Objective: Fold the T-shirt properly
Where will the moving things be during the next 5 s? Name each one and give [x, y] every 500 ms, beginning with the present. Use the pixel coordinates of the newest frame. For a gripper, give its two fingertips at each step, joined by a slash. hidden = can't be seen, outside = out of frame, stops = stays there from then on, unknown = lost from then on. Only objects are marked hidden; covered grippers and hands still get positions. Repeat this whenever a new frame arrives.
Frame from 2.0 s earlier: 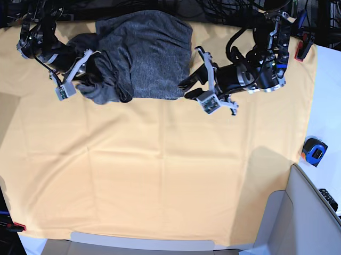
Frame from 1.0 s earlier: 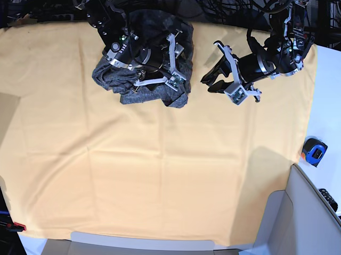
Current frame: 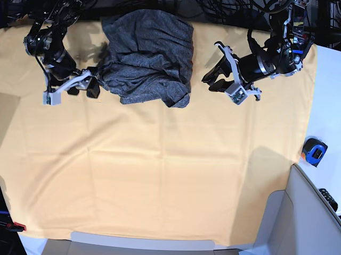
dark grey T-shirt: [149, 57] [149, 57] [154, 56] [157, 56] stops
robot's left gripper: [209, 83]/[204, 77] [210, 82]/[205, 75] [211, 85]/[206, 79] [212, 85]/[207, 79] [212, 85]/[207, 79] [213, 85]/[208, 79] [213, 85]/[208, 80] [219, 104]/[214, 98] [175, 79]/[174, 78] [152, 72]/[152, 71] [169, 68]/[169, 67]
robot's right gripper: [101, 93]/[84, 91] [105, 82]/[101, 80] [128, 83]/[127, 83] [152, 78]/[152, 78] [181, 52]/[181, 53] [178, 45]/[178, 46] [187, 47]/[182, 68] [168, 92]/[153, 107] [135, 91]/[134, 91] [135, 88]/[134, 88] [150, 75]/[150, 75]

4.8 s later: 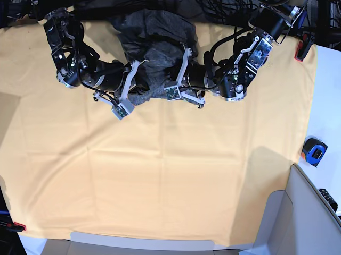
dark grey T-shirt: [159, 56] [159, 58] [157, 63] [158, 64] [158, 65] [161, 65] [166, 65] [169, 65] stops
robot's left gripper: [168, 70]/[167, 69] [167, 68]/[166, 67] [164, 71]/[164, 70] [164, 71]/[163, 70] [164, 71]/[163, 70] [164, 74]/[163, 73] [182, 89]/[182, 88] [184, 99]/[179, 89] [169, 96]/[168, 93] [183, 81]/[183, 80] [188, 57]/[188, 56]
robot's right gripper: [144, 82]/[144, 83] [145, 56]/[144, 57] [151, 13]/[151, 13] [111, 78]/[111, 78] [123, 54]/[122, 55] [131, 13]/[131, 13] [144, 25]/[144, 25] [123, 102]/[123, 102] [159, 98]/[158, 98] [165, 94]/[165, 94] [162, 98]/[162, 98]

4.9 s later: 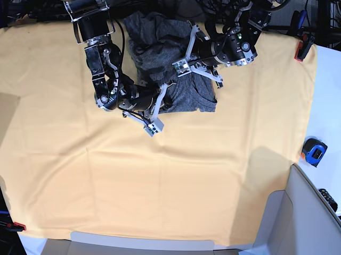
dark grey T-shirt: [171, 64] [168, 68] [166, 71] [165, 72] [165, 72] [166, 71] [167, 70] [169, 69] [170, 68] stops
robot's left gripper: [184, 58]/[184, 57] [199, 45]/[198, 44] [205, 39]/[205, 39] [250, 75]/[243, 69] [244, 74]/[235, 67] [244, 72]/[235, 65] [244, 69]/[234, 62] [244, 69]/[235, 62] [244, 69]/[235, 62] [234, 68]/[225, 60] [211, 53]/[202, 45]
robot's right gripper: [164, 96]/[164, 96] [157, 101]/[157, 102] [146, 108]/[146, 109] [139, 123]/[127, 122] [121, 113]/[115, 106] [135, 114]/[126, 105] [150, 111]/[139, 103] [139, 107]/[127, 99] [152, 101]/[138, 94] [150, 95]/[148, 94] [151, 95]/[149, 94]

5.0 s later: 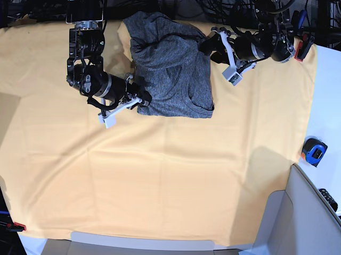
dark grey T-shirt: [173, 67] [172, 65] [174, 70] [172, 72] [170, 74] [168, 75] [170, 77] stops
robot's left gripper: [211, 53]/[202, 45] [204, 49]/[196, 40] [206, 60]/[205, 58] [205, 94]/[203, 93] [185, 98]/[183, 97] [182, 105]/[181, 103] [185, 110]/[178, 102] [222, 145]/[213, 138] [186, 87]/[185, 87] [178, 50]/[178, 49] [207, 44]/[206, 44]
robot's right gripper: [151, 95]/[149, 94] [151, 95]/[149, 94] [149, 97]/[147, 96] [145, 77]/[143, 77] [141, 56]/[138, 55] [144, 52]/[142, 51] [143, 55]/[133, 53] [117, 78]/[103, 74] [119, 90]/[119, 90] [149, 83]/[149, 83] [138, 81]/[138, 81]

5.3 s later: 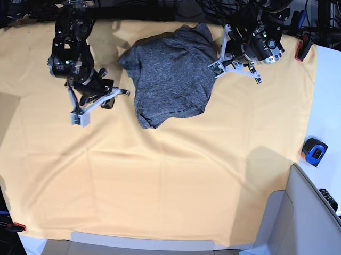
dark grey T-shirt: [172, 75] [172, 76] [173, 78] [175, 78] [177, 79] [171, 80] stops
robot's left gripper: [224, 54]/[224, 54] [184, 41]/[184, 41] [160, 47]/[160, 46] [165, 46]/[165, 45] [198, 49]/[197, 48] [234, 60]/[234, 60] [206, 70]/[200, 64] [183, 70]/[175, 62] [178, 40]/[173, 27] [175, 42]/[170, 29] [174, 39]/[169, 29]
robot's right gripper: [115, 98]/[115, 98] [135, 82]/[135, 82] [154, 71]/[154, 71] [147, 57]/[147, 57] [148, 64]/[148, 64] [120, 76]/[120, 76] [127, 77]/[127, 77] [126, 78]/[126, 78] [126, 77]/[126, 77] stops

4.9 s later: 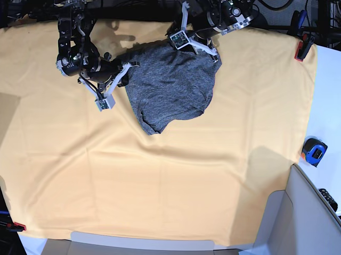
dark grey T-shirt: [170, 82] [170, 81] [171, 78] [172, 76] [173, 76] [173, 76] [176, 76] [172, 75] [173, 76] stops
robot's left gripper: [174, 39]/[169, 29] [178, 34]/[177, 32] [193, 28]/[193, 26] [194, 28]/[194, 27] [194, 28]/[194, 27] [195, 29]/[194, 27] [195, 28]/[194, 27] [203, 28]/[203, 27] [213, 29]/[213, 28] [225, 45]/[225, 41] [255, 71]/[254, 66]
robot's right gripper: [126, 75]/[126, 75] [122, 73]/[122, 73] [110, 77]/[110, 77] [115, 74]/[115, 74] [129, 57]/[116, 62] [128, 50]/[116, 55] [135, 53]/[134, 53] [116, 57]/[115, 57] [105, 60]/[104, 60] [104, 62]/[104, 62] [101, 70]/[101, 70]

